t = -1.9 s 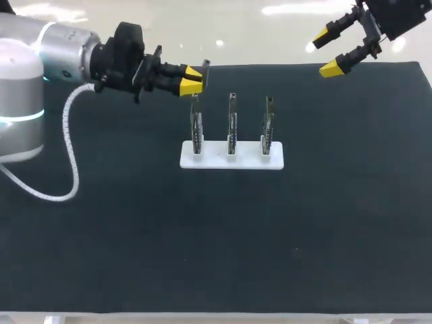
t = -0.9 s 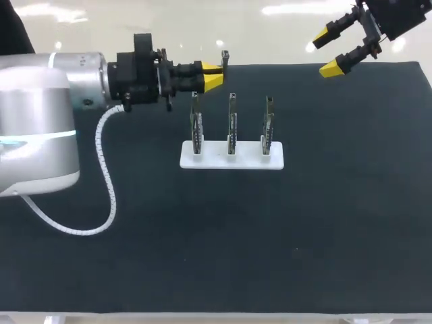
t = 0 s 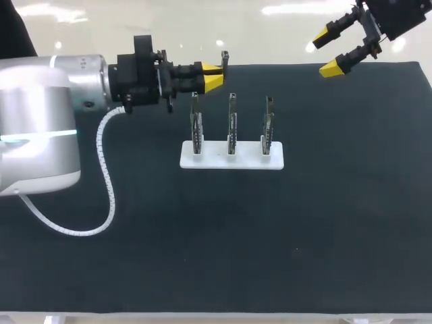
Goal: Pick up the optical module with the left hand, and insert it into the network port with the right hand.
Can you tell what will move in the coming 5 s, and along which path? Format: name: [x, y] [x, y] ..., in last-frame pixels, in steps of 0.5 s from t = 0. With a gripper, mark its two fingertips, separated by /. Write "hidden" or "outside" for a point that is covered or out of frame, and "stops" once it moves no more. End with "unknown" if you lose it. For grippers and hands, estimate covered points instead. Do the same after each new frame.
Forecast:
robot's left gripper: [220, 68]/[222, 81] [220, 68]/[222, 81] [220, 68]/[222, 81] [220, 68]/[222, 81] [220, 68]/[222, 81] [220, 68]/[222, 81] [220, 68]/[222, 81] [220, 68]/[222, 82] [218, 61]/[224, 88] [203, 61]/[209, 93] [185, 53]/[186, 87]
robot's right gripper: [322, 72]/[315, 45] [320, 64]/[310, 36] [277, 49]/[266, 23] [247, 43]/[239, 18] [235, 59]/[230, 35] [226, 59]/[225, 44] [220, 61]/[219, 48] [219, 59]/[218, 54] [219, 56]/[218, 51] stops

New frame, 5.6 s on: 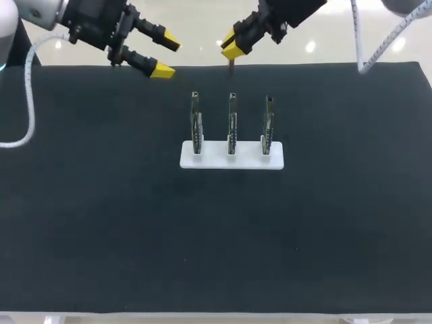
small metal optical module: [232, 63] [247, 65] [258, 71] [267, 76] [270, 82] [272, 85] stops
robot's right gripper: [225, 54]/[225, 49] [241, 55]/[241, 51] [254, 62]/[253, 58] [261, 67]/[261, 63] [265, 73]/[264, 69] [269, 77]/[268, 73] stops

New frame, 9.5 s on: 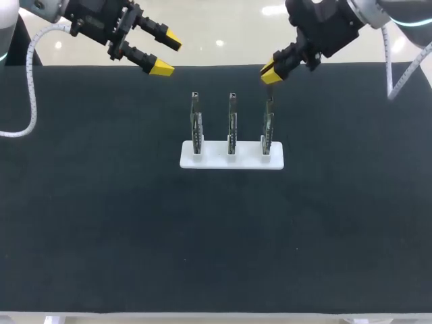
small metal optical module: [269, 87] [269, 87] [270, 88] [270, 88] [271, 88] [271, 88] [271, 91] [271, 92] [271, 93] [270, 94] [270, 98]
robot's right gripper: [265, 78]/[265, 74] [265, 79]/[265, 75] [266, 79]/[266, 75] [266, 79]/[266, 75] [267, 79]/[267, 75] [267, 79]/[267, 75] [266, 81]/[266, 77] [269, 85]/[269, 68] [271, 78]/[271, 74] [269, 81]/[269, 81] [269, 85]/[269, 85]

